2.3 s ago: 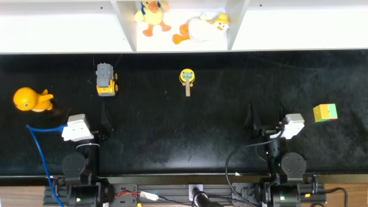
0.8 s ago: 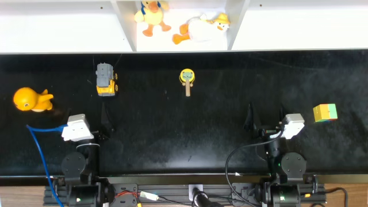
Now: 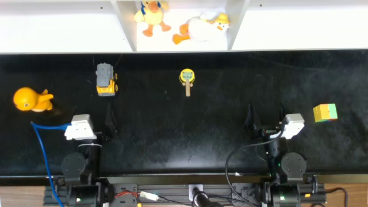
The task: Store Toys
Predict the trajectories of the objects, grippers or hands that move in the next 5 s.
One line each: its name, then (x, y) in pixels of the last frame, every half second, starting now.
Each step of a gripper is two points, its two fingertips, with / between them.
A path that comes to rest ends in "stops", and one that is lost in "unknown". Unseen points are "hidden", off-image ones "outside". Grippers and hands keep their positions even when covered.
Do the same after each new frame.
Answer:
orange dinosaur toy: (33, 100) (33, 100) (33, 100) (33, 100) (33, 100) (33, 100) (33, 100) (35, 100) (21, 84) (15, 54) (24, 32)
left gripper: (75, 106)/(109, 103) (44, 96)/(75, 92) (13, 86)/(40, 81) (1, 87)/(27, 81) (2, 96)/(27, 90) (9, 101)/(35, 95) (20, 103)/(44, 97) (25, 103)/(41, 99) (11, 89)/(24, 85) (4, 59)/(17, 55) (13, 37)/(26, 32)

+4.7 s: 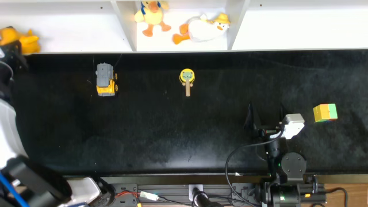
orange dinosaur toy: (18, 41) (27, 29) (30, 28) stops
left gripper: (7, 45)/(20, 41) (16, 33)/(28, 28) (20, 31)/(32, 26) (20, 30)/(32, 25) (20, 30)/(34, 24) (16, 31)/(41, 21) (16, 30)/(44, 20) (10, 33)/(39, 25) (19, 59)/(50, 53) (41, 65)/(72, 61) (63, 71)/(93, 69)

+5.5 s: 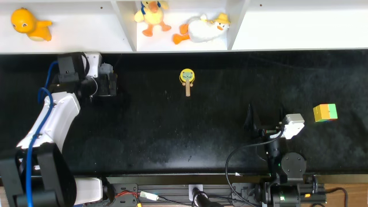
yellow and grey toy truck: (106, 80) (106, 80) (105, 80) (102, 73) (93, 53) (93, 41) (92, 35) (92, 33) stops
left gripper: (85, 77)/(115, 77) (88, 78)/(116, 78) (94, 79)/(112, 78) (92, 71)/(107, 71) (82, 53)/(98, 52) (83, 41)/(99, 40) (83, 33)/(99, 33) (76, 38)/(99, 37) (69, 42)/(98, 41) (64, 54)/(97, 51) (60, 69)/(96, 66)

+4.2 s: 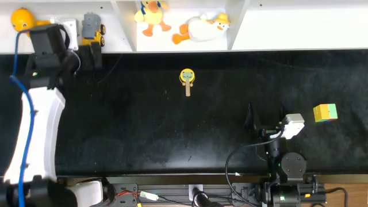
left gripper: (66, 44)/(98, 43) (62, 60)/(97, 57) (59, 75)/(95, 72) (55, 91)/(93, 87) (65, 100)/(100, 95) (72, 107)/(106, 102) stops

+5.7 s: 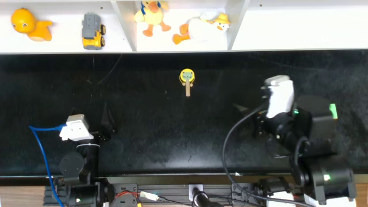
yellow rattle drum: (187, 80) (187, 80) (187, 80) (187, 80) (187, 80) (186, 80) (185, 81) (186, 82) (210, 74) (251, 63) (275, 55)
right gripper: (234, 105)/(267, 97) (201, 116)/(231, 106) (183, 90)/(211, 83) (177, 83)/(202, 79) (178, 84)/(198, 80) (180, 84)/(193, 81) (184, 85)/(188, 83) (185, 85)/(189, 84) (208, 77)/(212, 76) (248, 68)/(252, 68) (271, 62)/(275, 62)

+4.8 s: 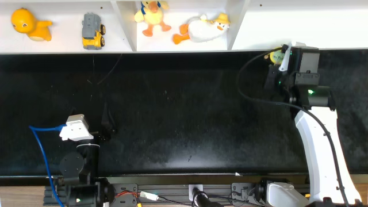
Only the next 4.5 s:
yellow rattle drum: (278, 60) (270, 48) (261, 36) (252, 24) (253, 25) (252, 27) stops
right gripper: (274, 66)/(278, 67) (266, 55)/(270, 56) (258, 44)/(262, 45) (250, 33)/(254, 34) (247, 34)/(260, 35) (246, 43)/(272, 45) (269, 62)/(291, 71) (309, 87)/(319, 109) (324, 98)/(330, 124) (322, 98)/(330, 125)

